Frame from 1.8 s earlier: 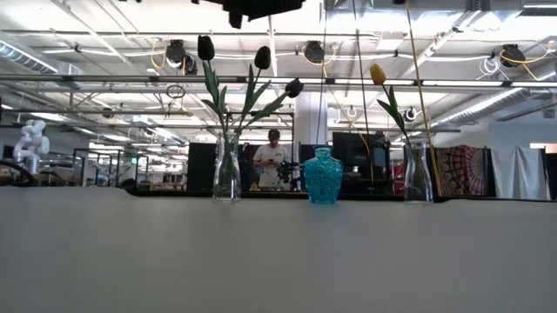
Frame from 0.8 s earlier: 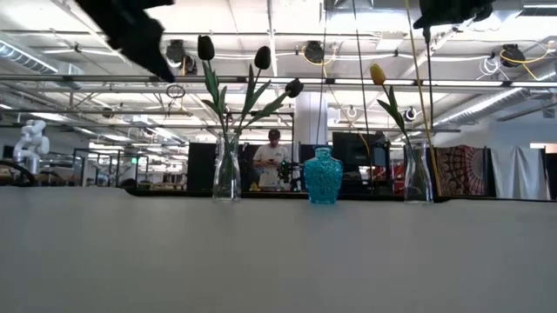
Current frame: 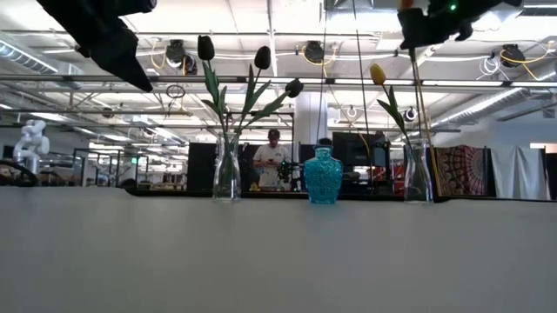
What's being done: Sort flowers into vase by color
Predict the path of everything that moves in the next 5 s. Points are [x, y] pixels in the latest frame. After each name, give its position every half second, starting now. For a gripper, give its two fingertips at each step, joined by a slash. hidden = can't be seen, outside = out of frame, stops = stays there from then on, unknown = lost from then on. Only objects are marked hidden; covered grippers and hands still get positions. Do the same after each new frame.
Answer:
yellow tulip: [413, 57] [405, 67] [410, 87] [415, 107] [414, 113] stops
robot's left gripper: [148, 85]/[151, 88] [149, 84]/[153, 87] [150, 86]/[153, 88] [150, 85]/[153, 88] [150, 86]/[153, 89] [134, 103]/[133, 105] [83, 118]/[89, 113] outside outside outside outside
robot's right gripper: [403, 46]/[403, 46] [395, 61]/[395, 61] [391, 60]/[398, 60] [399, 54]/[412, 56] [410, 28]/[421, 34] outside/[405, 9] [397, 2]/[391, 22] [393, 6]/[384, 25] outside/[380, 3] outside/[381, 4] outside/[384, 15]

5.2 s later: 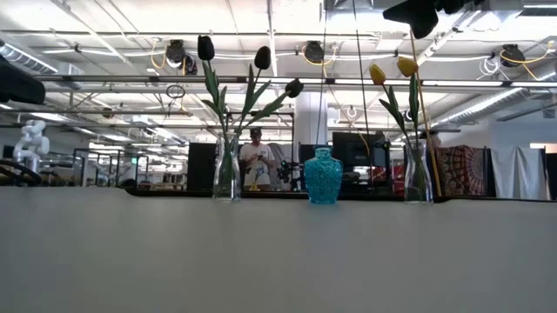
dark red tulip: hidden hidden hidden hidden hidden hidden [57, 178] [125, 131] [194, 85] [239, 60] [270, 49]
robot's left gripper: outside outside outside outside outside outside outside [80, 155]/[80, 155] [198, 74]/[198, 74] [263, 78]/[264, 78] [323, 19]/[323, 19]
robot's right gripper: outside/[384, 15] outside/[384, 15] outside/[384, 15] outside/[384, 15] outside/[384, 15] outside/[384, 15] outside/[384, 15] outside/[385, 18] outside/[385, 20] outside/[376, 10] outside/[369, 5]

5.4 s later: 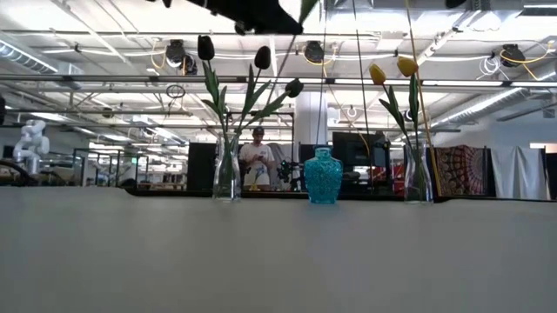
dark red tulip: [294, 40] [303, 44] [312, 48] [319, 50] [326, 50] [332, 50] stops
robot's left gripper: [301, 30]/[301, 30] outside [306, 4]/[306, 4] [327, 6]/[327, 6] [333, 18]/[333, 17] [337, 18]/[337, 17] [338, 23]/[338, 22] stops
robot's right gripper: outside outside/[431, 5] outside/[401, 12] outside/[375, 10] outside/[362, 10] outside/[341, 4] outside/[332, 4] outside/[332, 6] outside/[331, 11] stops

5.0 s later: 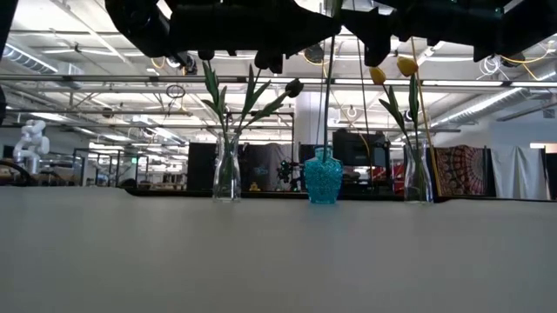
dark red tulip: [332, 54] [332, 54] [332, 54] [332, 54] [332, 54] [332, 54] [332, 54] [331, 54] [328, 52] [327, 50] [348, 46]
robot's left gripper: [338, 26]/[338, 26] [338, 26]/[338, 26] [338, 26]/[338, 26] [338, 26]/[338, 26] [338, 26]/[338, 26] [338, 26]/[338, 26] [338, 26]/[338, 26] [338, 26]/[338, 25] [338, 20]/[338, 19] [338, 13]/[340, 2] [308, 27]/[310, 16]
robot's right gripper: outside/[331, 13] outside/[325, 10] outside/[321, 21] outside/[321, 20] outside/[322, 19] outside/[324, 10] outside/[325, 4] [327, 1]/[326, 3] [332, 1]/[332, 3] outside outside/[347, 1]

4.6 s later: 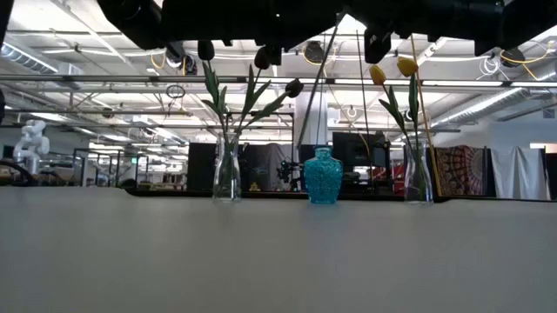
dark red tulip: [328, 50] [353, 45] [367, 47] [353, 49] [337, 49] [338, 49] [334, 45] [329, 57] [323, 70] [323, 74] [325, 83]
robot's left gripper: [337, 16]/[340, 4] [299, 27]/[299, 16] [251, 56]/[248, 47] [236, 74]/[234, 64] stops
robot's right gripper: outside/[336, 0] outside [364, 29]/[364, 29] [353, 25]/[353, 26] [331, 37]/[332, 37] [334, 38]/[335, 38] [334, 29]/[335, 29] [320, 50]/[321, 50] [319, 61]/[319, 62] [319, 66]/[320, 66] [317, 69]/[323, 70]

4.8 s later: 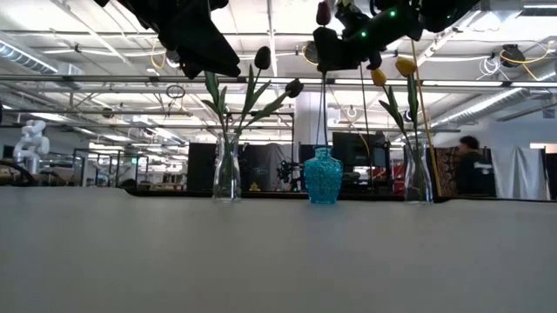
dark red tulip: [324, 76] [327, 92] [328, 104] [325, 110] stops
robot's right gripper: [319, 67]/[321, 68] [314, 71]/[326, 72] [316, 50]/[333, 55] [328, 29]/[344, 36] [350, 27]/[364, 34] outside/[377, 15] outside outside/[433, 17] [452, 27]/[423, 52] [451, 37]/[423, 62] [454, 54]/[425, 76]

